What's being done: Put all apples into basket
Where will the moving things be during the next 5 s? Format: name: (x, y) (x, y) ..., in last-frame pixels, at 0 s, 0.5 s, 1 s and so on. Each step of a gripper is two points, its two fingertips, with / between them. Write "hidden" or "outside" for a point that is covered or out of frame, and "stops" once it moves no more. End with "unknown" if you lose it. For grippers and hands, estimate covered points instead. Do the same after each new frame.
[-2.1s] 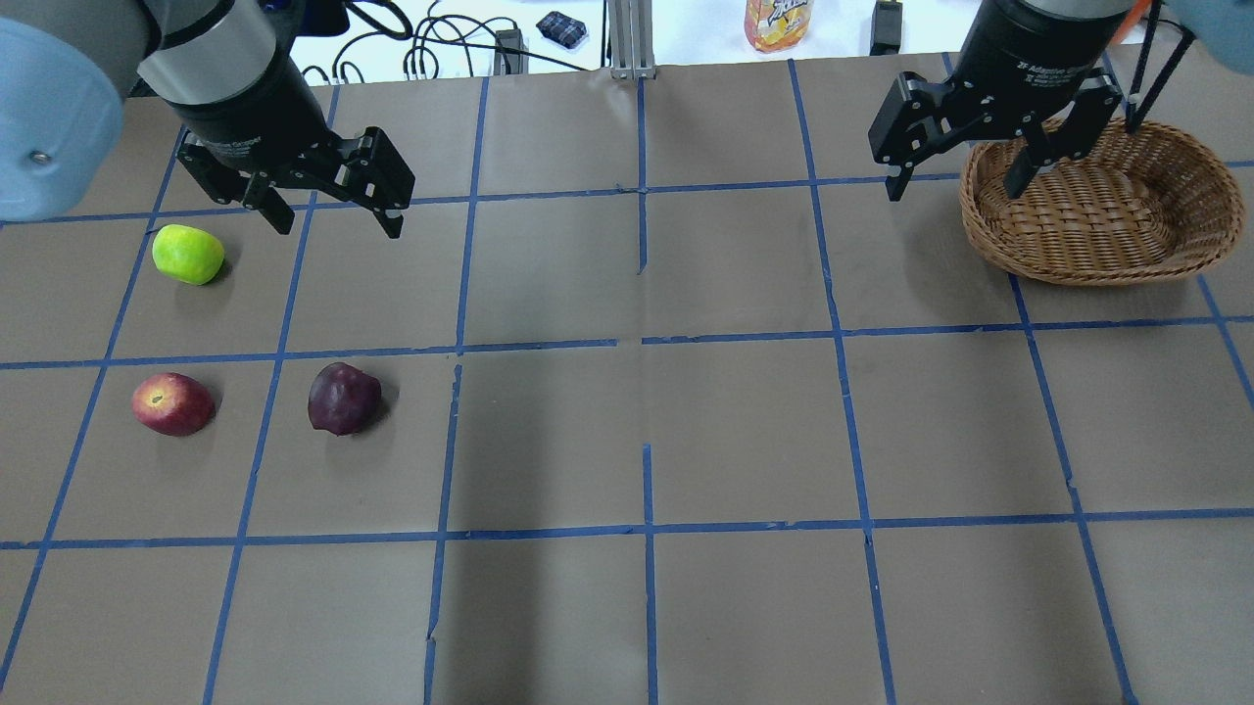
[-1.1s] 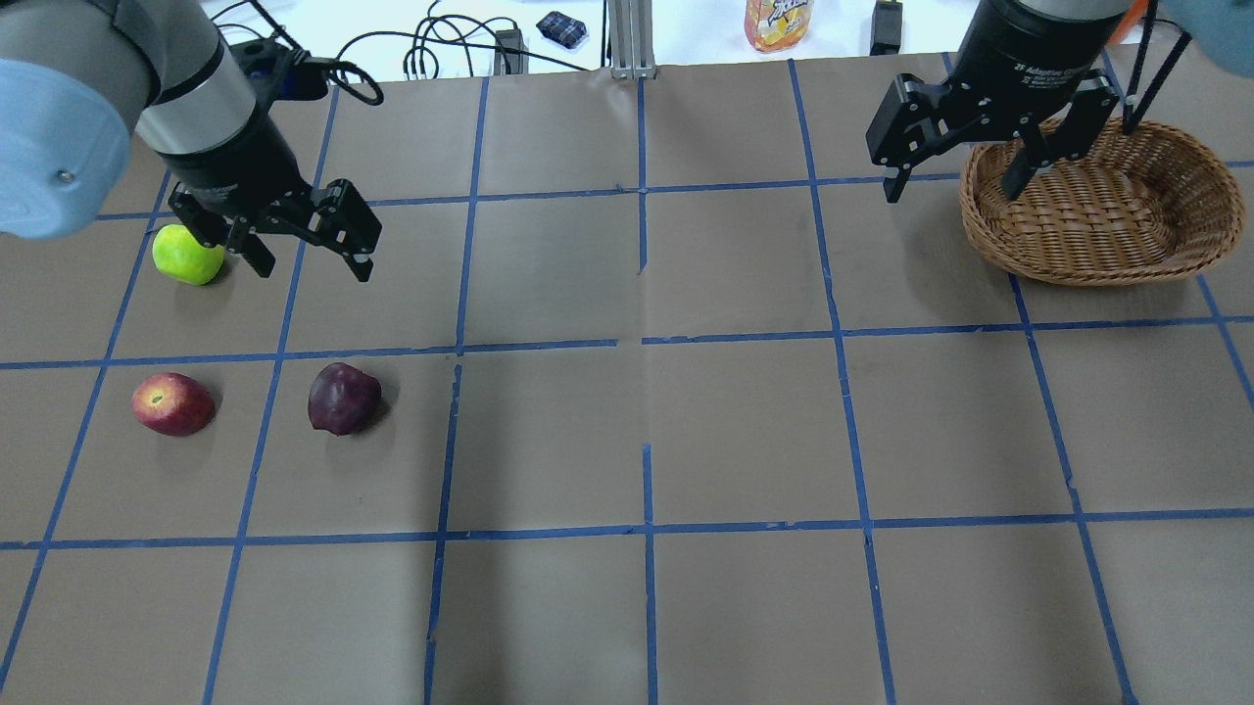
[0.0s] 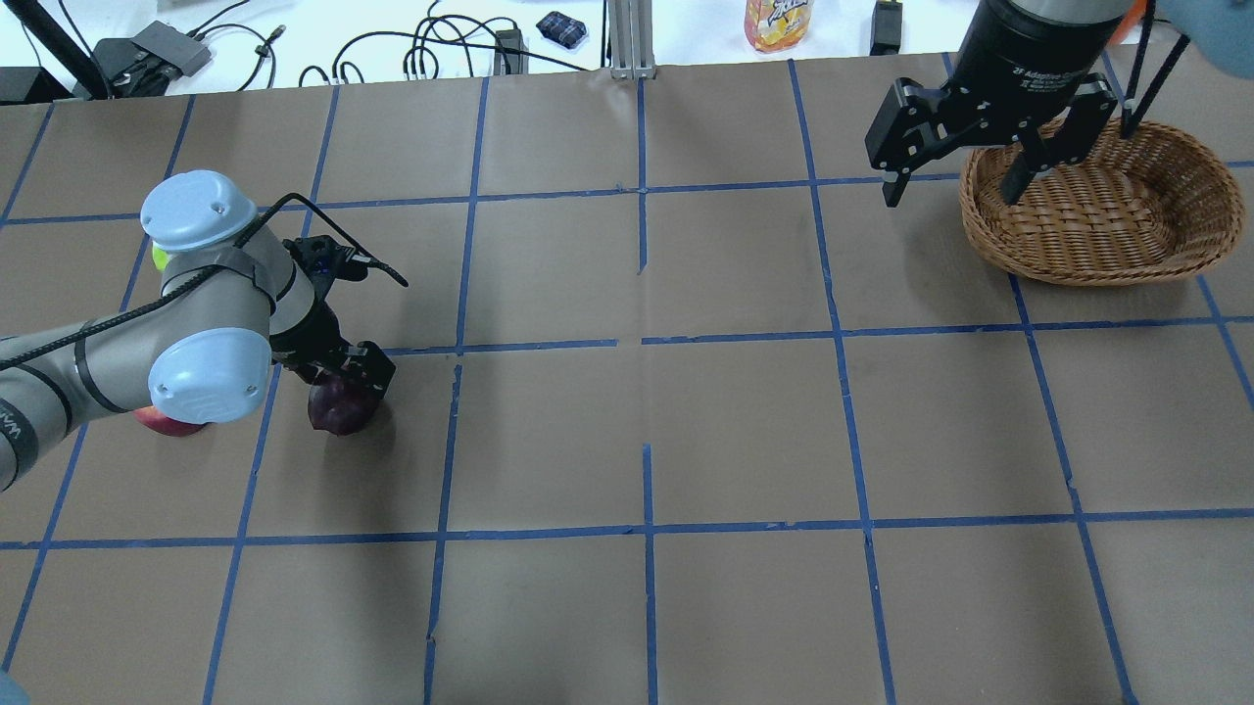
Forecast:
dark purple apple: (343, 398) (351, 395) (386, 360) (524, 329) (623, 316) (635, 314) stops
robot's left gripper: (318, 377)/(382, 391) (325, 384)/(383, 397) (358, 350)/(415, 349) (504, 312)/(563, 297) (597, 315)/(652, 298) (593, 296)/(659, 273) (481, 264)/(553, 247) (268, 266)/(343, 268) (136, 311)/(202, 322) (139, 361)/(201, 372) (151, 393)/(211, 404)
robot's right gripper: (892, 199)/(1000, 197) (890, 202)/(998, 200) (889, 212)/(996, 210) (888, 212)/(995, 210) (887, 210)/(993, 209) (882, 213)/(986, 213) (825, 215)/(919, 216) (696, 228)/(778, 231) (625, 266)/(699, 263) (619, 288)/(689, 284) (613, 302)/(681, 299)

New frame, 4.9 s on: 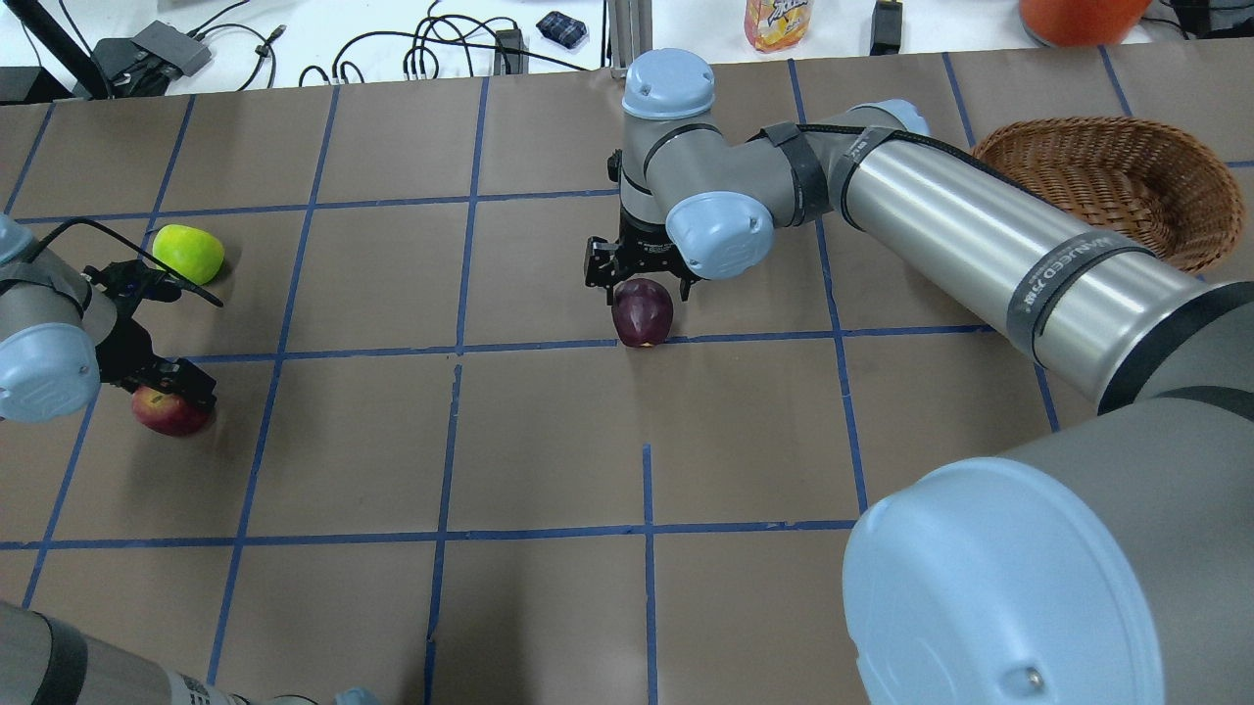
dark purple apple: (643, 311) (646, 313) (655, 299) (780, 215) (1017, 163) (1145, 171) (1170, 187) (1147, 197) (1142, 202) hidden hidden
red apple: (172, 403) (176, 391) (278, 346) (460, 320) (600, 320) (635, 336) stops
robot's left gripper: (150, 392)/(211, 403) (162, 383)/(212, 393) (255, 338)/(310, 346) (434, 319)/(489, 310) (582, 322)/(636, 308) (607, 333)/(667, 319) (586, 261)/(656, 242) (487, 215)/(564, 206) (321, 195)/(397, 187) (189, 192)/(258, 189) (152, 204)/(213, 214)
robot's right gripper: (614, 300)/(682, 297) (614, 314)/(681, 310) (618, 306)/(676, 300) (745, 215)/(809, 217) (995, 157)/(1064, 152) (1122, 170)/(1189, 157) (1142, 189)/(1205, 175) (1132, 192)/(1203, 177) (1096, 174)/(1171, 162) (872, 166)/(948, 168) (698, 216)/(771, 226)

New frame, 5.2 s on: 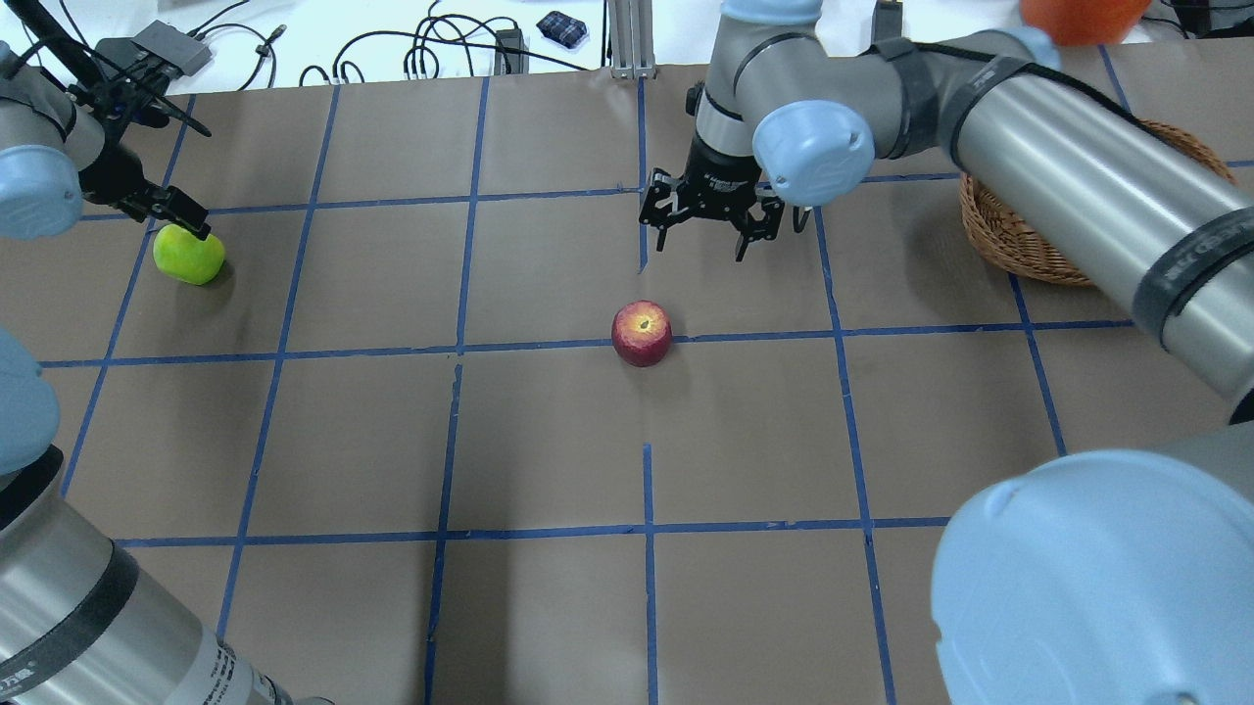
red apple: (641, 333) (639, 334) (638, 334) (639, 329) (692, 268) (833, 186) (1036, 158) (1083, 188) (1093, 198) (1102, 205) (1108, 212)
green apple: (188, 253) (202, 245) (217, 237) (259, 230) (400, 242) (540, 283) (636, 337) (656, 340) stops
robot's left gripper: (146, 216)/(204, 233) (166, 238)/(217, 258) (177, 234)/(226, 251) (237, 224)/(292, 232) (367, 238)/(428, 237) (524, 275)/(587, 270) (605, 330)/(667, 326) (621, 324)/(690, 321) (600, 282)/(672, 278) (514, 253)/(594, 249) (402, 257)/(491, 251)
robot's right gripper: (663, 247)/(735, 257) (626, 292)/(695, 304) (607, 316)/(674, 330) (609, 330)/(666, 340) (634, 277)/(692, 287) (799, 171)/(863, 181) (1001, 155)/(1068, 154) (1053, 189)/(1116, 186) (1065, 200)/(1125, 197) (1073, 206)/(1132, 204) (1084, 210)/(1148, 208)

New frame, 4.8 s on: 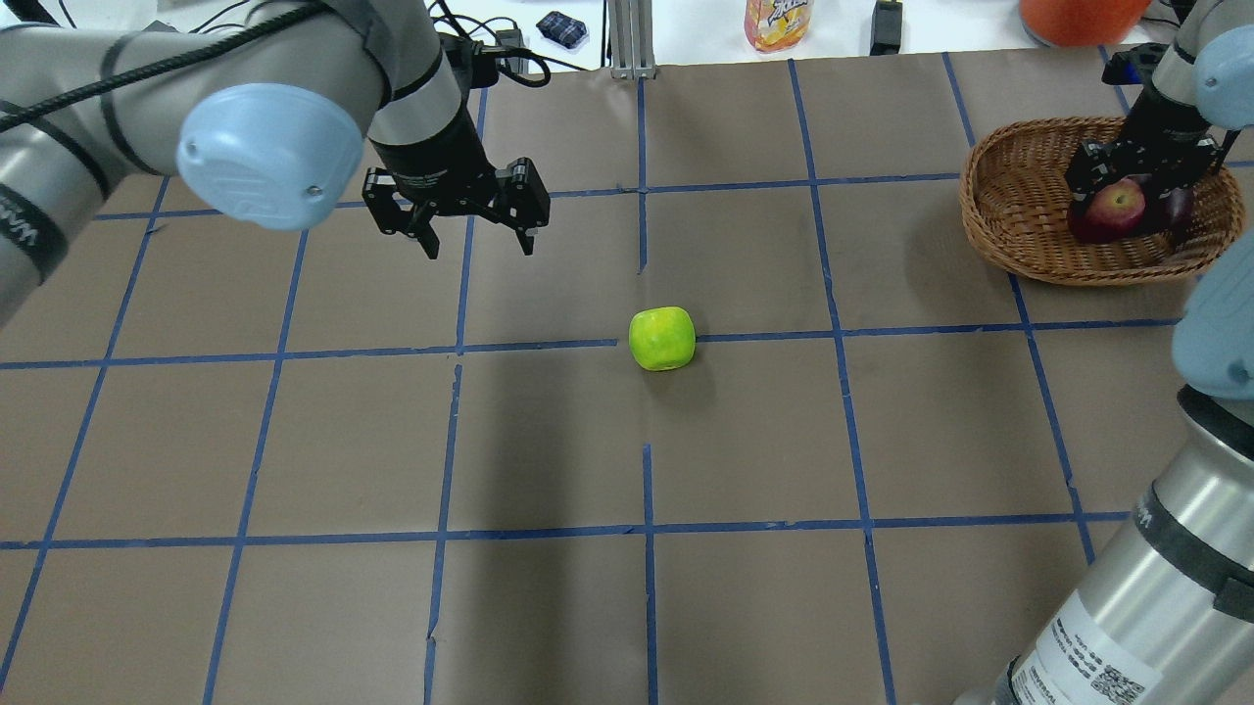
green apple: (662, 339) (662, 339) (662, 339) (662, 339) (662, 339) (662, 339) (662, 339) (662, 339) (686, 315) (758, 240) (830, 165)
robot's left gripper: (441, 252)/(527, 247) (366, 255)/(459, 249) (353, 237)/(448, 231) (346, 224)/(442, 218) (347, 218)/(443, 212) stops
robot's right gripper: (1080, 210)/(1139, 208) (1088, 204)/(1160, 201) (1010, 169)/(1085, 170) (819, 181)/(896, 188) (696, 242)/(772, 243) (647, 292)/(719, 293) (637, 320)/(708, 322) (625, 331)/(694, 333) (629, 334)/(693, 335) (643, 288)/(706, 291) (785, 158)/(855, 172)

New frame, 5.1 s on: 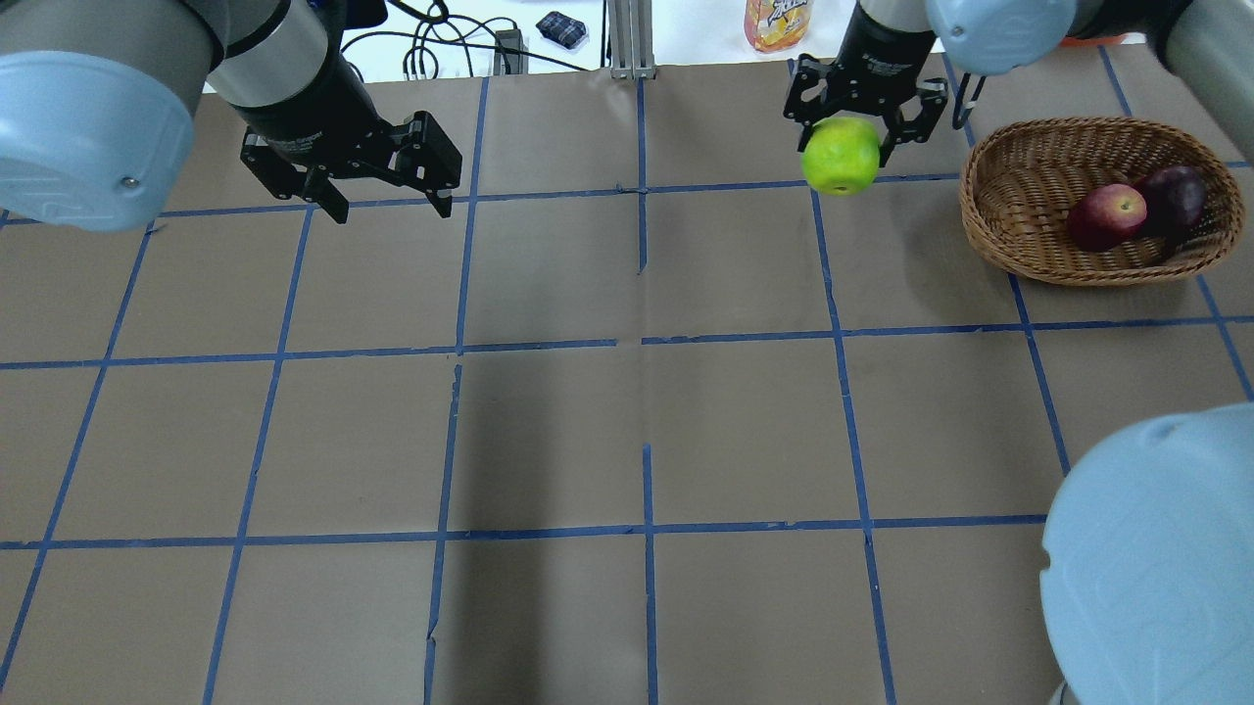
green apple: (841, 155) (990, 155) (1050, 175) (1051, 192) (1038, 205) (1031, 213) stops
robot's right gripper: (807, 149)/(878, 162) (965, 150)/(1038, 152) (1027, 172)/(1095, 169) (1015, 193)/(1080, 191) (1007, 202)/(1071, 200) (1005, 197)/(1076, 195) (1014, 154)/(1093, 151) (964, 129)/(1060, 127) (903, 157)/(1008, 150) (889, 212)/(994, 203) (896, 223)/(1002, 215)

